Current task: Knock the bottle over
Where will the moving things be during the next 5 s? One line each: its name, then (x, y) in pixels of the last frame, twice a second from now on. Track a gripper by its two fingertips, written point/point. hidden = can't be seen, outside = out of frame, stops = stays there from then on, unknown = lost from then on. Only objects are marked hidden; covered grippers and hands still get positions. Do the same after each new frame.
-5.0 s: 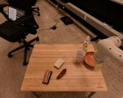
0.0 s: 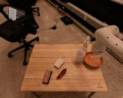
robot's right gripper: (93, 60)/(90, 50) (93, 60)/(89, 49) (93, 59)/(90, 48) (93, 58)/(90, 47) (93, 57)/(90, 46) (93, 56)/(89, 45) (87, 54)/(82, 45) (83, 51)/(77, 42) (82, 48)/(78, 40) (83, 47)/(79, 39) (84, 47)/(81, 39)

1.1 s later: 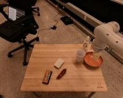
robot's right gripper: (93, 59)/(89, 48) (93, 58)/(89, 47) (93, 57)/(90, 46) (93, 56)/(89, 46) (86, 54)/(81, 45) (83, 50)/(78, 42) (82, 48)/(78, 40) (83, 47)/(79, 39) (85, 47)/(81, 39) (88, 47)/(85, 39) (86, 45)/(84, 37)

